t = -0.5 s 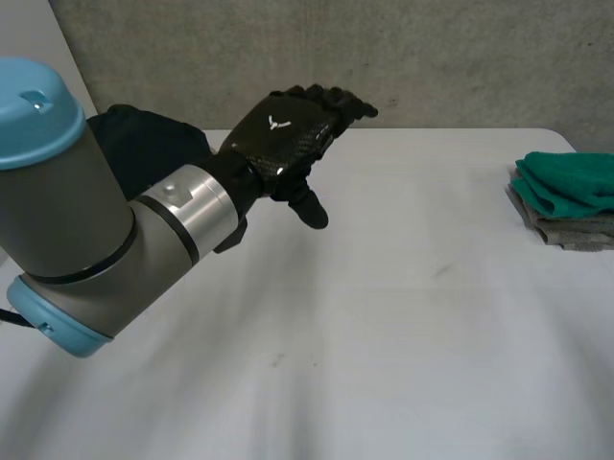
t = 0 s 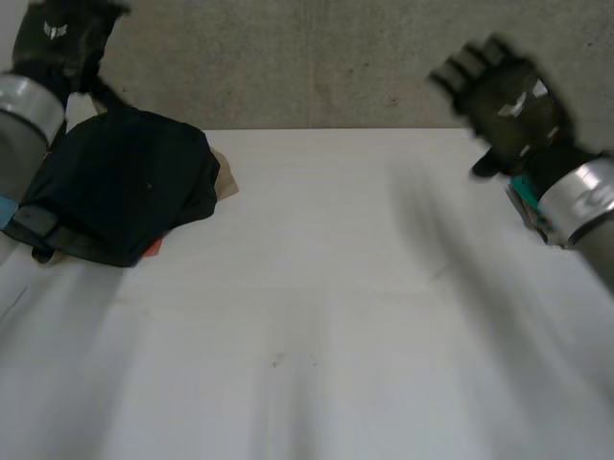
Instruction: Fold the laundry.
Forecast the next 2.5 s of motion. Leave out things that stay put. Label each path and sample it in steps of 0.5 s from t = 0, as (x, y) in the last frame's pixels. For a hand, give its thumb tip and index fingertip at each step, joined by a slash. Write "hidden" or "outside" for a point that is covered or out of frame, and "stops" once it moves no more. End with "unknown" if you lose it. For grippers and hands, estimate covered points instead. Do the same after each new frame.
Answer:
dark navy shorts: (117, 185) (273, 225) (429, 265) (432, 274) stops
left black robot hand: (125, 108)/(128, 10) (239, 175)/(266, 92) (353, 241)/(405, 174) (287, 290)/(336, 208) (277, 224)/(309, 153) (272, 185)/(294, 121)
right black robot hand: (476, 172)/(433, 76) (487, 188)/(456, 120) (499, 203)/(480, 165) (543, 290)/(497, 241) (521, 211)/(493, 159) (508, 163)/(491, 109)

